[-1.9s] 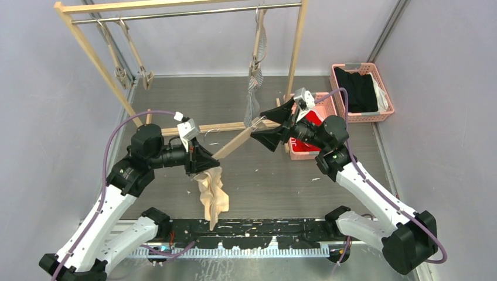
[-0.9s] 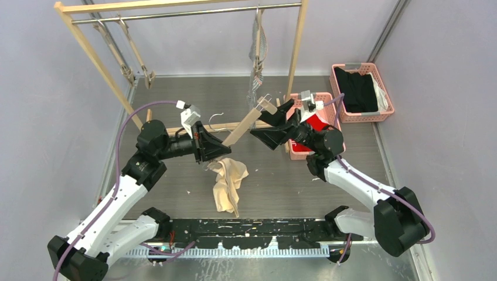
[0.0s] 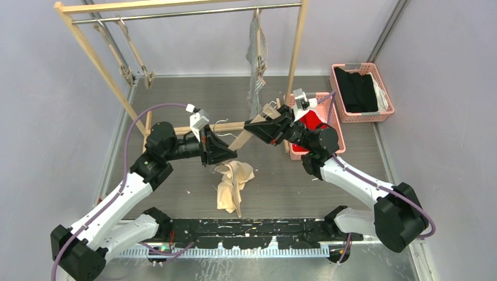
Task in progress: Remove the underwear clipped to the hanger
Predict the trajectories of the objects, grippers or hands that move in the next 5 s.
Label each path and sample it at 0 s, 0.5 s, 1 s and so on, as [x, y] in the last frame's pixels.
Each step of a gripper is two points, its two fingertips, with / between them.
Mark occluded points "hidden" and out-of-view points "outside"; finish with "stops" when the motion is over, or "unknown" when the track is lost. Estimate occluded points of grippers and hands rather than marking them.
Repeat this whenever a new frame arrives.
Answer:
wooden clip hanger: [245, 134] [246, 134] [247, 133] [249, 133] [250, 134] [251, 134] [252, 134] [248, 133] [230, 127] [197, 140] [196, 126]
robot's left gripper: [237, 152]/[237, 154] [229, 147]/[234, 159] [222, 156]/[230, 169] [224, 155]/[229, 162] [225, 154]/[231, 166] [229, 147]/[234, 159] [235, 150]/[235, 153] [233, 153]/[234, 155] [216, 148]/[217, 149] [187, 161]/[189, 161] [188, 148]/[189, 149]
robot's right gripper: [245, 125]/[245, 122] [245, 124]/[245, 121] [248, 122]/[248, 119] [248, 123]/[248, 120] [248, 123]/[248, 120] [249, 124]/[249, 121] [248, 125]/[249, 122] [247, 129]/[249, 117] [239, 142]/[250, 125] [240, 182]/[258, 167] [249, 179]/[249, 179]

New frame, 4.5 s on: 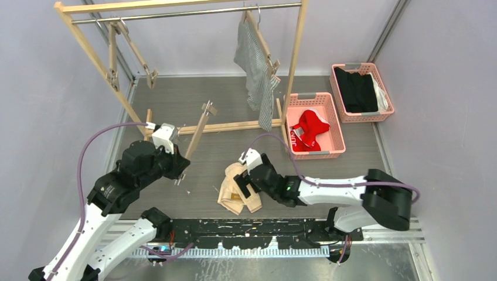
beige underwear: [240, 187] [241, 185] [276, 150] [330, 128] [327, 121] [316, 121] [314, 126] stops
wooden clip hanger: [195, 140] [196, 125] [209, 90] [216, 75] [208, 68] [199, 60] [188, 53] [186, 48] [182, 44] [177, 40] [175, 41]
robot's left gripper: [187, 160]/[189, 161] [188, 147]/[190, 148] [202, 109]/[204, 109] [210, 96]/[212, 96] [203, 88]/[204, 88] [193, 83]/[195, 83] [185, 75]/[187, 75] [182, 68]/[184, 68] [179, 61]/[181, 61] [174, 55]/[176, 55] [173, 51]/[175, 51]
robot's right gripper: [241, 183]/[258, 168] [249, 179]/[249, 179] [278, 148]/[278, 148] [339, 118]/[339, 118] [330, 106]/[330, 106] [319, 108]/[320, 108] [303, 118]/[313, 120] [302, 116]/[322, 121] [300, 120]/[320, 124] stops

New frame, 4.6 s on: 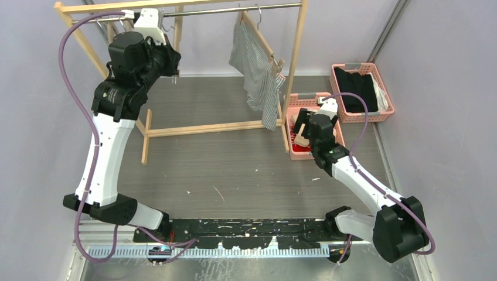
wooden clip hanger: [177, 40] [174, 41] [172, 42] [170, 44] stops
grey striped underwear: [256, 71] [256, 71] [256, 71] [256, 71] [256, 71] [256, 71] [256, 73] [254, 75] [249, 73] [250, 64] [252, 55]
wooden clip hanger: [262, 43] [262, 43] [262, 43] [262, 43] [262, 43] [262, 43] [261, 42] [257, 41] [254, 38] [252, 33] [248, 29]
robot's left gripper: [175, 54]/[177, 54] [172, 50]/[174, 50] [171, 54]/[176, 54] [156, 53]/[169, 53] [139, 53]/[151, 54] [217, 62]/[230, 67] [225, 45]/[239, 51] [235, 40]/[253, 45] [237, 36]/[253, 41] [226, 29]/[243, 34] [233, 37]/[239, 39]
robot's right gripper: [299, 120]/[319, 124] [298, 121]/[318, 125] [297, 121]/[317, 125] [296, 121]/[317, 124] [297, 112]/[313, 113] [289, 100]/[296, 100] [257, 104]/[262, 102] [254, 106]/[259, 104] [254, 106]/[260, 105] [258, 112]/[262, 111] [258, 113]/[263, 112]

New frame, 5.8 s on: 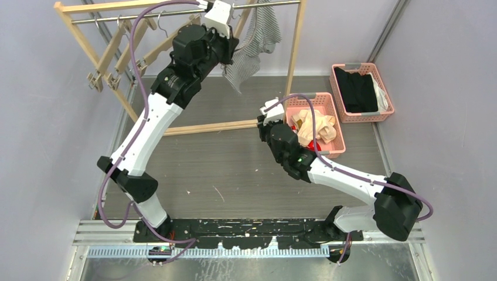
grey striped underwear: [252, 45] [244, 57] [222, 125] [229, 156] [234, 173] [241, 171] [231, 183] [228, 185] [238, 182] [250, 180] [257, 180]
wooden clip hanger: [240, 27] [236, 34] [219, 105] [225, 135] [232, 153] [237, 153] [239, 149] [244, 137] [251, 126] [257, 121] [260, 119]
robot's left gripper: [234, 38]/[236, 39] [227, 51]/[229, 51] [209, 115]/[210, 116] [203, 151]/[204, 152] [217, 162]/[217, 164] [220, 162]/[221, 164] [221, 161]/[221, 163] [227, 146]/[228, 148] [237, 139]/[238, 141] [245, 136]/[245, 137] [248, 135]/[248, 136]
robot's right gripper: [260, 118]/[265, 117] [260, 120]/[266, 119] [261, 120]/[280, 115] [274, 120]/[292, 111] [266, 137]/[276, 117] [263, 139]/[268, 120] [264, 135]/[265, 130] [268, 126]/[280, 109] [267, 122]/[274, 107] [269, 118]/[271, 109] [264, 111]/[265, 106]

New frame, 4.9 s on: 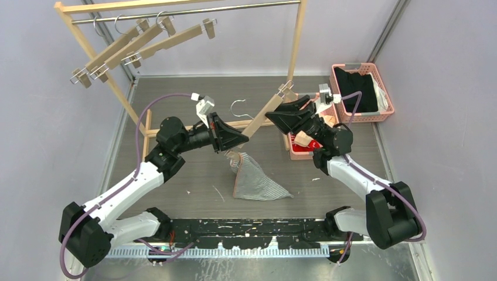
wooden clip hanger: [260, 119] [262, 118] [264, 117] [266, 116] [266, 118] [268, 117] [268, 117] [268, 117] [268, 117] [248, 115] [222, 121]
robot's left gripper: [247, 136]/[248, 137] [251, 133]/[251, 134] [252, 132]/[252, 133] [247, 132]/[252, 138] [241, 140]/[245, 148] [242, 145]/[245, 151] [242, 143]/[247, 152] [246, 133]/[250, 142] [252, 133]/[255, 138] [250, 135]/[250, 136] [212, 137]/[214, 138]
robot's right gripper: [266, 113]/[267, 106] [262, 112]/[263, 107] [262, 109]/[262, 108] [264, 111]/[264, 109] [265, 112]/[265, 110] [265, 112]/[265, 110] [265, 112]/[265, 110] [266, 113]/[266, 110] [265, 113]/[265, 111] [265, 119]/[266, 111] [253, 148]/[261, 142]

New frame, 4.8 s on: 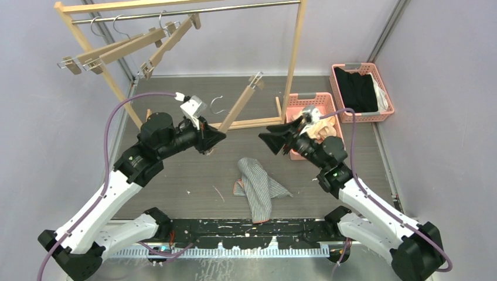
grey striped underwear: [259, 188] [260, 187] [261, 185] [273, 151] [306, 121] [309, 128] [308, 131] stops
wooden clip hanger: [234, 114] [217, 121] [220, 112] [222, 84] [220, 62] [217, 56] [214, 47] [210, 40] [205, 37] stops
robot's left gripper: [223, 132]/[224, 133] [203, 144]/[205, 144] [208, 137]/[210, 138] [211, 100]/[213, 100] [211, 81]/[213, 82] [208, 75]/[210, 76] [206, 63]/[207, 64] [203, 60]/[205, 60] [200, 56]/[202, 56] [201, 47]/[203, 48] [201, 53]/[203, 54]
robot's right gripper: [259, 134]/[266, 127] [251, 180]/[261, 173] [259, 180]/[260, 180] [272, 142]/[274, 142] [323, 106]/[324, 106] [319, 109]/[321, 109] [307, 126]/[313, 127] [304, 124]/[318, 126] stops

